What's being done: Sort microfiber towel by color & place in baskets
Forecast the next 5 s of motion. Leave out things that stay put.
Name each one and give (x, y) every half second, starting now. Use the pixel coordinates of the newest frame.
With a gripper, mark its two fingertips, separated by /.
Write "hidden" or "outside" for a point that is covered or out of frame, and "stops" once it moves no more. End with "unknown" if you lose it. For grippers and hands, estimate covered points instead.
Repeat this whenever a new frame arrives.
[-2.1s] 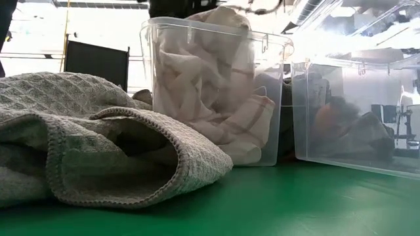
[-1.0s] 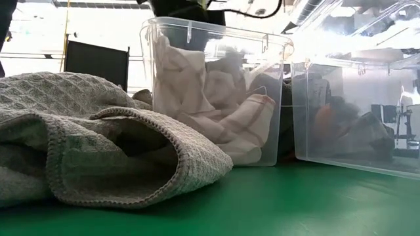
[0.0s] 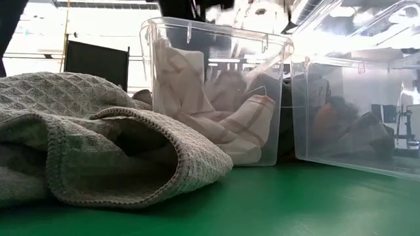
dark grey towel: (292, 111) (292, 111) (292, 111) (292, 111) (292, 111) (292, 111) (292, 111) (292, 110) (299, 66) (313, 16) (342, 25)
left gripper: (197, 79)/(207, 77) (171, 44)/(177, 43) (107, 41)/(114, 42) (73, 68)/(85, 69) outside outside outside (165, 10)/(173, 7) (183, 13)/(189, 9) (199, 5)/(203, 3) outside
right gripper: outside outside outside outside outside (299, 56)/(325, 56) (299, 82)/(320, 82) (302, 88)/(312, 88) (305, 56)/(313, 56) outside outside

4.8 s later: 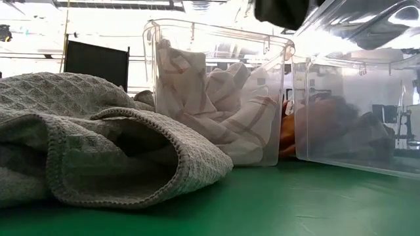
dark grey towel: (335, 8) (353, 50) (371, 92) (370, 97) (372, 104) (373, 105) (373, 105) (373, 103) (373, 103) (373, 105) (374, 108)

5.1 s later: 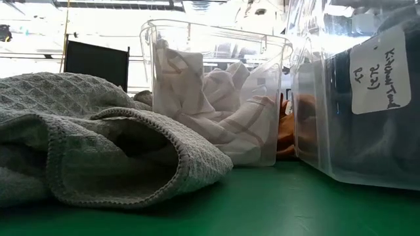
dark grey towel: (374, 108) (376, 105) (378, 101) stops
orange towel: (304, 125) (304, 125) (304, 125) (304, 125) (304, 125) (304, 125) (304, 125) (303, 118) (300, 100) (296, 83) (298, 65)
right gripper: outside outside outside (384, 52)/(397, 49) (384, 45)/(397, 42) outside outside (295, 75)/(318, 75) outside outside outside

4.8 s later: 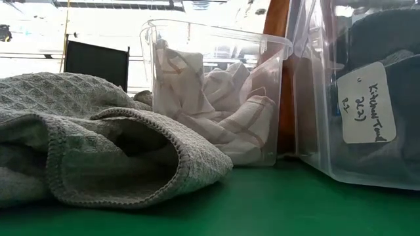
dark grey towel: (377, 98) (377, 98) (377, 98) (377, 98) (377, 98) (377, 98) (377, 98) (377, 98) (377, 98) (377, 105) (377, 114)
orange towel: (294, 72) (304, 53) (308, 44) (308, 43) (308, 43) (308, 43) (310, 36) (313, 26) (316, 20) (322, 32) (328, 36)

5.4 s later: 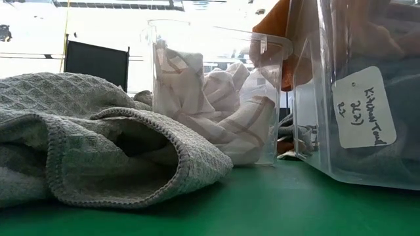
dark grey towel: (377, 115) (377, 115) (377, 116) (377, 117) (376, 118) (369, 121) (366, 129) stops
orange towel: (328, 36) (328, 36) (345, 34) (361, 31) (365, 37) (357, 48) (371, 50) (371, 46) stops
left gripper: outside outside outside outside outside outside outside outside outside (169, 12)/(213, 7) (160, 12)/(203, 5)
right gripper: (387, 23)/(400, 26) (387, 16)/(400, 20) (388, 21)/(401, 24) (388, 25)/(401, 29) (362, 38)/(375, 39) (295, 29)/(307, 26) (303, 20)/(315, 16) outside (307, 21)/(315, 16) (300, 32)/(308, 28) (294, 36)/(301, 36)

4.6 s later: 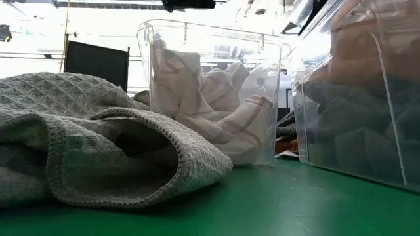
white striped towel: (219, 97) (219, 97) (219, 97) (219, 97) (219, 97) (219, 97) (219, 97) (219, 97) (218, 104) (207, 115) (202, 115)
clear plastic bin: (213, 96) (213, 96) (213, 96) (213, 96) (213, 96) (213, 96) (213, 96) (213, 96) (213, 96) (204, 96) (200, 96)
light grey towel: (125, 111) (125, 111) (125, 111) (125, 111) (124, 111) (121, 110) (106, 36) (192, 36) (222, 72) (217, 93) (217, 84)
left gripper: (169, 12)/(213, 7) (157, 12)/(201, 4) (125, 41)/(163, 35) (88, 77)/(119, 74) (70, 100)/(92, 99) (82, 105)/(93, 104) outside outside (187, 62)/(200, 59) (184, 88)/(197, 85) (206, 58)/(215, 54)
right gripper: (298, 35)/(306, 31) (292, 37)/(299, 37) outside outside outside outside outside outside outside outside outside

